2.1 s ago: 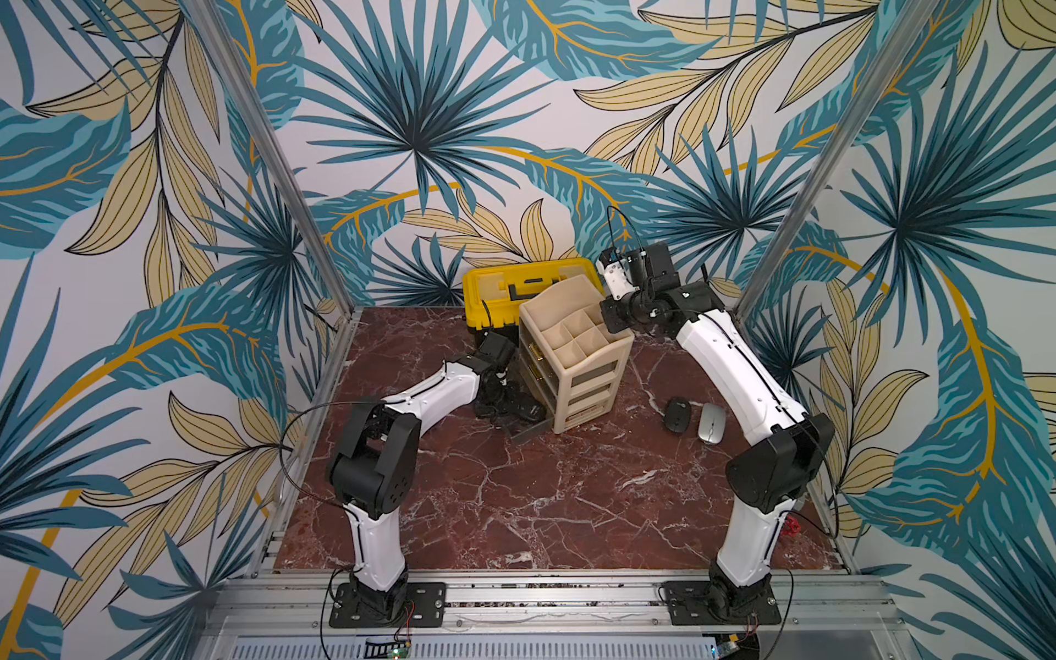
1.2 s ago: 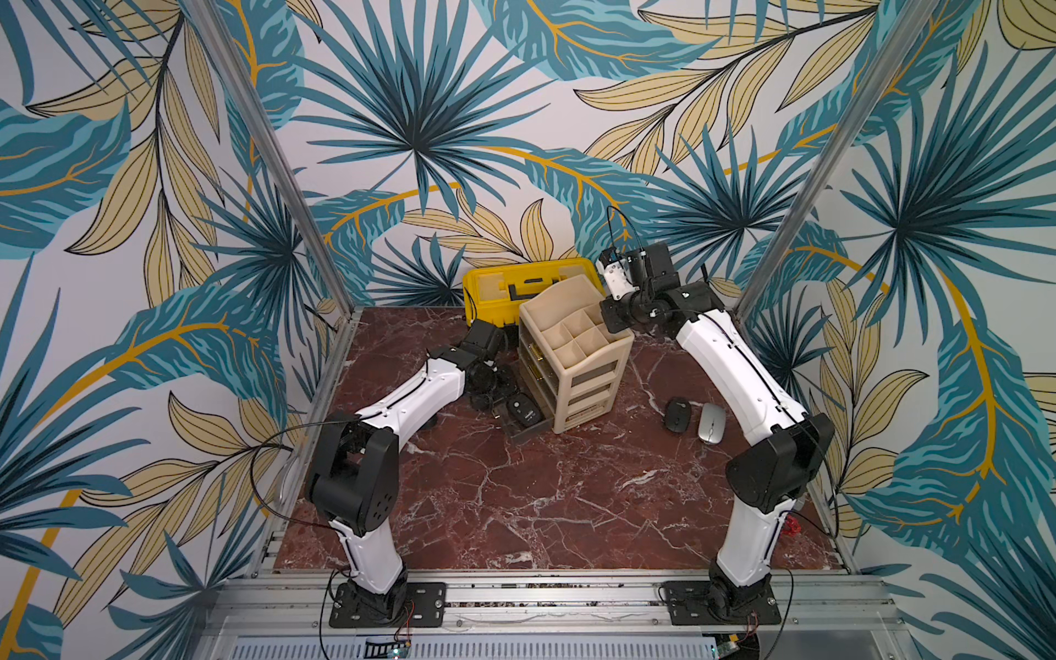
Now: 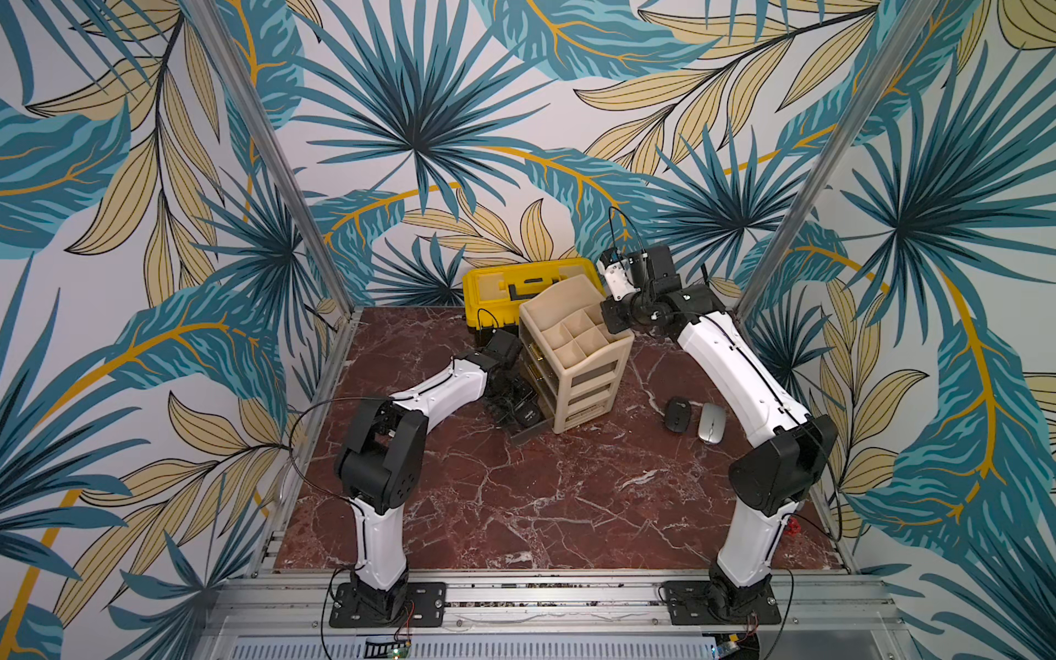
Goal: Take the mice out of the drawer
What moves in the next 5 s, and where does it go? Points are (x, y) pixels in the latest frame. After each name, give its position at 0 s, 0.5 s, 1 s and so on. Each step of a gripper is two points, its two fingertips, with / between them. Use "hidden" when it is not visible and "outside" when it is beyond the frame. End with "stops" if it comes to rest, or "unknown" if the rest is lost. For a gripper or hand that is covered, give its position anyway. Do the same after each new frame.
black computer mouse: (523, 408) (523, 408) (526, 407) (515, 405) (485, 402) (456, 400) stops
left gripper: (518, 421)/(535, 401) (520, 422)/(538, 406) (517, 419)/(537, 405) (505, 415)/(525, 402) (475, 408)/(498, 398) (446, 402)/(471, 393) (448, 411)/(474, 404) (447, 408)/(475, 403) (457, 402)/(476, 393) (470, 395)/(476, 382) (487, 390)/(483, 375)

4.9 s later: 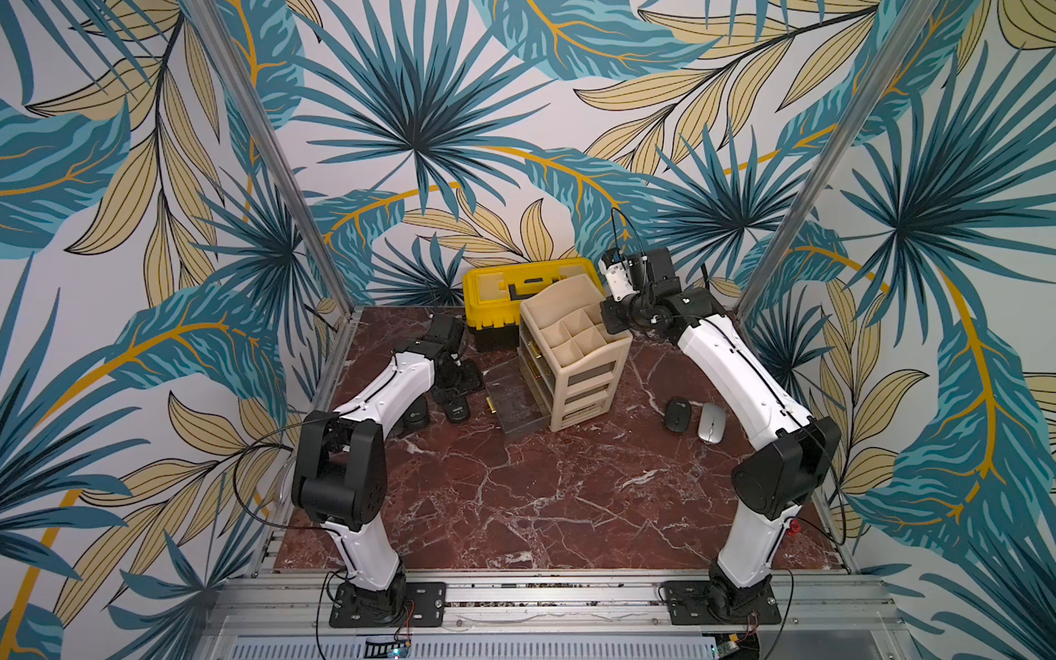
translucent drawer: (515, 403) (516, 403) (528, 399) (538, 396) (538, 396) (547, 393) (557, 389) (566, 386) (566, 386) (569, 387) (575, 387)
left gripper: (480, 389)/(477, 373) (499, 395)/(494, 380) (514, 396)/(509, 383) (510, 383)/(505, 370) (502, 396)/(497, 381) (502, 394)/(498, 379) (503, 393)/(499, 377) (503, 391)/(500, 375) (492, 401)/(489, 384) (487, 405)/(485, 388) (486, 407)/(484, 389)
right gripper: (609, 332)/(601, 307) (609, 332)/(601, 307) (609, 332)/(601, 307) (609, 332)/(601, 307) (609, 332)/(601, 307) (609, 332)/(601, 307) (610, 332)/(602, 307) (610, 332)/(602, 307) (610, 332)/(602, 307) (625, 335)/(620, 310) (650, 340)/(649, 314)

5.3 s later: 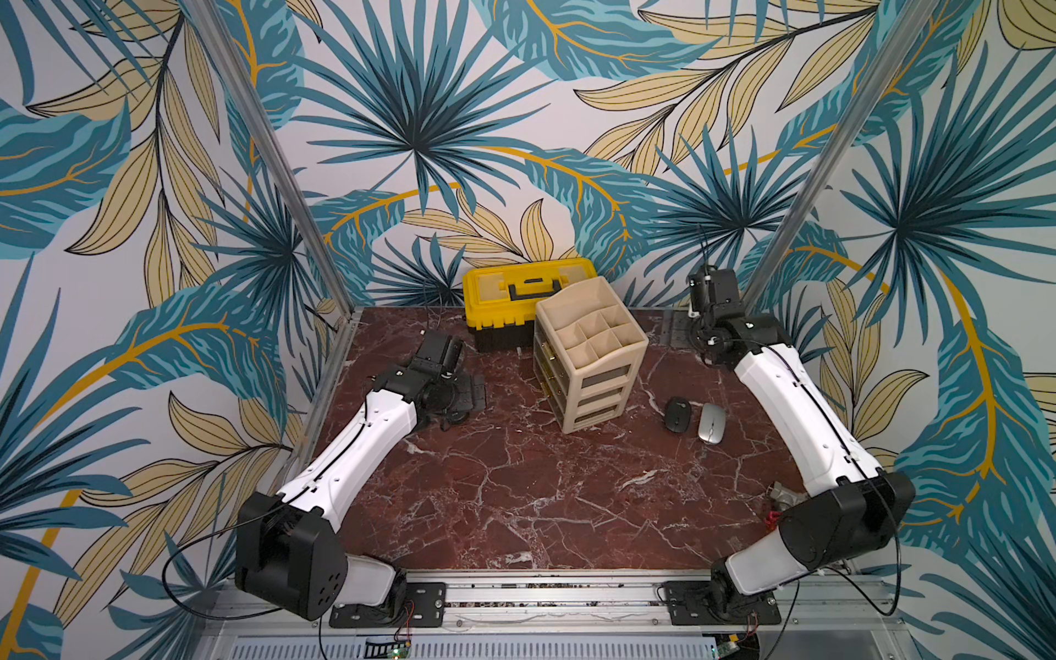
left gripper: (485, 408)/(483, 389) (488, 409)/(486, 389) (463, 409)/(461, 390) (446, 416)/(442, 397) (441, 424)/(436, 404) (442, 427)/(438, 410) stops
right gripper: (663, 343)/(665, 317) (672, 376)/(678, 351) (680, 391)/(688, 367) (689, 394)/(697, 371) (695, 394)/(703, 372) (693, 395)/(702, 374) (684, 402)/(693, 382) (668, 417)/(673, 398) (659, 421)/(664, 405) stops

